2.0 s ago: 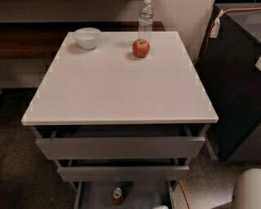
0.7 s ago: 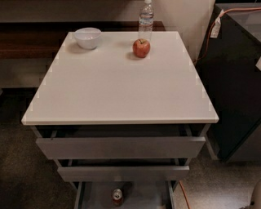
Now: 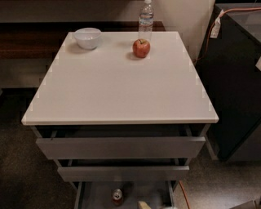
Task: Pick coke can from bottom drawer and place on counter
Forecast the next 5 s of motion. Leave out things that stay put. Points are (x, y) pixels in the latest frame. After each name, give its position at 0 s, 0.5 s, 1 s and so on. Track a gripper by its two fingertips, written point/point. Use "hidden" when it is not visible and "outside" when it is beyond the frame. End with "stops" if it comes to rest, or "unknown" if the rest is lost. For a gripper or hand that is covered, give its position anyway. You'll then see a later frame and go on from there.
red coke can: (117, 197) (117, 197) (117, 192) (117, 188) stops
robot gripper: (139, 202)/(137, 207) (142, 190)/(140, 207) (142, 185)/(141, 207) (142, 184)/(141, 207) (142, 182)/(140, 207) (141, 176)/(135, 207) (140, 172)/(129, 207) (137, 172)/(123, 207) (135, 172)/(119, 205) (134, 172)/(115, 203) (132, 172)/(113, 202)

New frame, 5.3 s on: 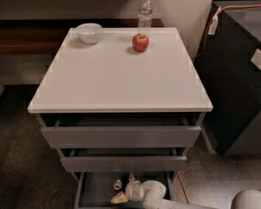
red coke can: (117, 188) (117, 188) (117, 188) (118, 187) (118, 187) (117, 191) (117, 196) (120, 198) (125, 198) (130, 197) (132, 197)
robot gripper: (131, 173)/(111, 201) (128, 173)/(111, 198) (125, 174)/(110, 196) (122, 176)/(111, 192) (120, 178)/(111, 191) (119, 181)/(110, 196) (118, 186)/(111, 201) (120, 188)/(113, 204) (124, 188)/(118, 204) (128, 187)/(123, 204) (130, 188)/(126, 205)

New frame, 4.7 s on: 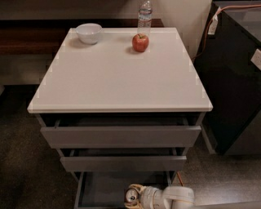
red coke can: (131, 196) (132, 198) (133, 199) (134, 200) (136, 199) (138, 198) (138, 197) (138, 197) (137, 195) (136, 191) (136, 187)
robot gripper: (129, 187)/(125, 205) (130, 188)/(127, 206) (130, 189)/(129, 207) (131, 189)/(131, 207) (133, 188)/(133, 207) (135, 188)/(135, 207) (135, 187)/(136, 207) (135, 186)/(137, 207) (133, 184)/(136, 205) (132, 181)/(135, 203) (131, 176)/(134, 198)

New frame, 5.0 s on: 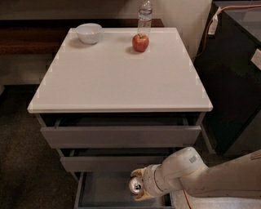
red coke can: (136, 187) (137, 181) (138, 177) (139, 173) (141, 169) (141, 165) (141, 162) (143, 157) (147, 150) (150, 143) (152, 133)
robot gripper: (131, 176)/(134, 198) (131, 170)/(134, 192) (132, 165)/(134, 187) (133, 161)/(135, 184) (134, 157)/(135, 180) (134, 153)/(136, 176) (134, 150)/(138, 172) (136, 144)/(140, 167) (139, 137)/(145, 160) (142, 130)/(148, 153) (144, 120)/(152, 142)

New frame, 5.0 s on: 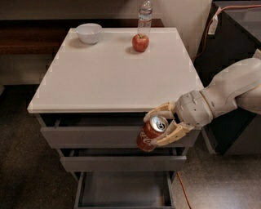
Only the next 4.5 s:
red coke can: (152, 133) (156, 122) (158, 113) (158, 105) (159, 91) (159, 80) (158, 77) (158, 74) (158, 73) (156, 71)
robot gripper: (144, 120)/(152, 142) (149, 108)/(157, 130) (150, 99)/(158, 121) (150, 90)/(158, 112) (151, 75)/(158, 96) (152, 64)/(159, 84) (152, 62)/(158, 80) (152, 60)/(157, 77) (152, 59)/(155, 75) (150, 58)/(152, 75)

